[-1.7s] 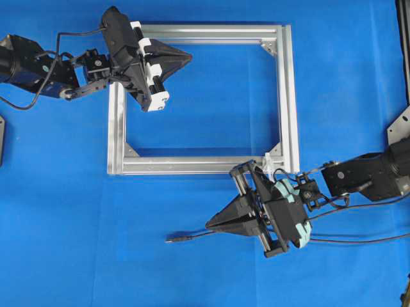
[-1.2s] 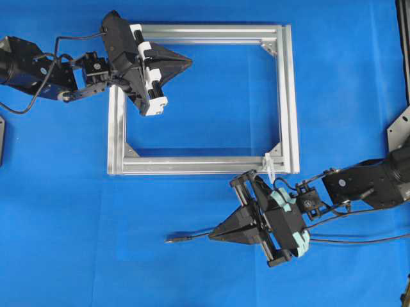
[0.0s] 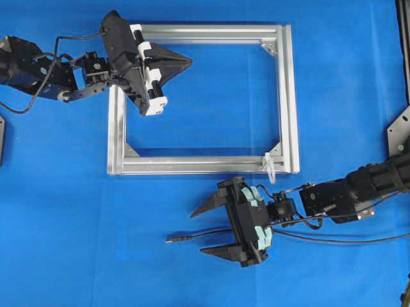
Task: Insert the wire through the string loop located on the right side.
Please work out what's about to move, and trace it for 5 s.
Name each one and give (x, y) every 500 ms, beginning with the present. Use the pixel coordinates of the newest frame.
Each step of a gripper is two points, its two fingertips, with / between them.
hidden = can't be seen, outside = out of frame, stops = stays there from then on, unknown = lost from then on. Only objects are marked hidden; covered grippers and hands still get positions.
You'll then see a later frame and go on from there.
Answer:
black wire with plug: (288, 235) (288, 235) (288, 235) (287, 235) (288, 234) (288, 234) (288, 234) (303, 225) (328, 209) (345, 196) (346, 183)
robot's right gripper: (201, 255)/(192, 216) (200, 239)/(199, 237) (199, 240)/(199, 239) (201, 242)/(201, 241) (202, 242)/(202, 241) (202, 242)/(202, 241) (202, 242)/(202, 241) (220, 236)/(220, 235) (280, 215)/(280, 214) (318, 200)/(318, 199) (317, 182)/(317, 181)

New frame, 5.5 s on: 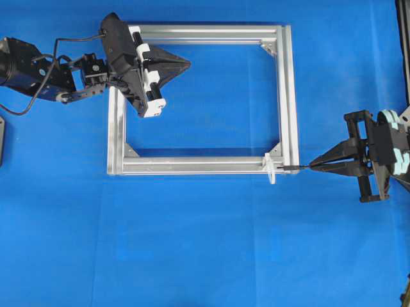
black wire with plug: (345, 168) (345, 168) (345, 168) (345, 168) (342, 168) (336, 170) (329, 172) stops
robot's left gripper: (188, 64)/(188, 66) (188, 64)/(188, 66) (188, 64)/(189, 66) (188, 64)/(189, 66) (188, 64)/(188, 66) (188, 64)/(189, 66) (186, 65)/(187, 67) (191, 109)/(191, 112) (192, 163)/(192, 166) (232, 159)/(232, 162) (260, 159)/(260, 162)
robot's right gripper: (314, 167)/(314, 166) (314, 167)/(314, 166) (314, 167)/(314, 166) (314, 167)/(314, 166) (314, 167)/(314, 166) (295, 169)/(295, 168) (274, 169)/(274, 168) stops

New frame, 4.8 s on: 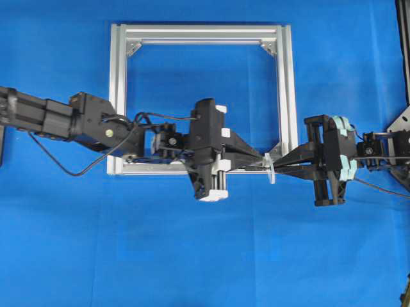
black wire with plug: (327, 171) (327, 171) (327, 171) (327, 171) (327, 171) (327, 171) (327, 171) (319, 171) (287, 176) (269, 176) (261, 172)
robot's left gripper: (260, 159)/(260, 162) (258, 153)/(258, 171) (257, 145)/(258, 186) (255, 147)/(255, 187) (255, 149)/(255, 188) (255, 167)/(255, 173) (255, 167)/(255, 173) (249, 167)/(248, 173) (184, 162)/(184, 169) (114, 156)/(114, 162) (96, 155)/(96, 161)
robot's right gripper: (274, 169)/(274, 168) (274, 169)/(274, 168) (274, 169)/(274, 168) (274, 169)/(274, 168) (274, 169)/(274, 168) (274, 168)/(274, 167) (275, 170)/(275, 167) (278, 187)/(276, 147) stops

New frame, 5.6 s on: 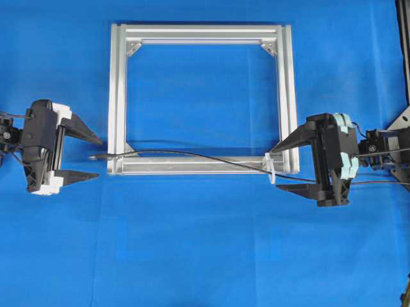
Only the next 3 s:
robot's left gripper: (99, 138)/(94, 180) (109, 135)/(102, 179) (106, 127)/(100, 172) stops
robot's right gripper: (278, 191)/(275, 148) (282, 185)/(277, 139) (289, 181)/(283, 133) stops

